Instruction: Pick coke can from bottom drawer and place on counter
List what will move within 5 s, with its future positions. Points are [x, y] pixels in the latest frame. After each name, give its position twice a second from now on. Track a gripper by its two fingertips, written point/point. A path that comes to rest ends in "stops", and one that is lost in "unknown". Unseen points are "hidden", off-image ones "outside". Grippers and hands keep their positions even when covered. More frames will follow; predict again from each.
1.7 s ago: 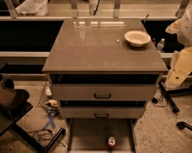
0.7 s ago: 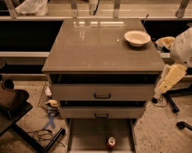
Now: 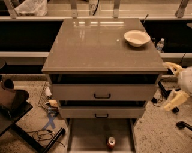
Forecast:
robot gripper: [163, 64]/[163, 109] [166, 83]/[169, 129] [164, 95]/[168, 139] [161, 103]/[163, 145] [157, 111]/[157, 151] [156, 119]/[156, 152] [148, 124]/[149, 152] [139, 127]/[139, 152] [132, 129]/[132, 152] [126, 130]/[125, 152] [121, 130]/[120, 152]

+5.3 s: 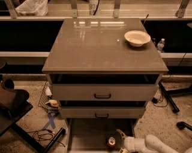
red coke can: [111, 143] [111, 142] [111, 142] [112, 141] [113, 140] [114, 139] [117, 134] [120, 124] [124, 117] [125, 114] [125, 106]
robot gripper: [117, 130]/[116, 152] [114, 132]/[113, 150] [111, 133]/[109, 148] [109, 134]/[107, 146] [110, 133]/[108, 145] [111, 132]/[109, 144] [115, 126]/[112, 138] [118, 116]/[115, 128] [122, 108]/[118, 120] [123, 104]/[118, 116] [124, 96]/[119, 108]

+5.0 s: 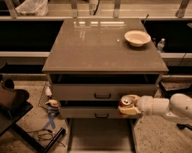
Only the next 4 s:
red coke can: [125, 106] [128, 93] [133, 78] [118, 58] [91, 43] [70, 45] [56, 48] stops
robot gripper: [124, 96]/[119, 108] [128, 81]/[121, 94] [133, 64]/[124, 79] [119, 44]/[109, 59] [91, 29]/[82, 43] [70, 32]/[61, 45] [56, 37]/[47, 48] stops

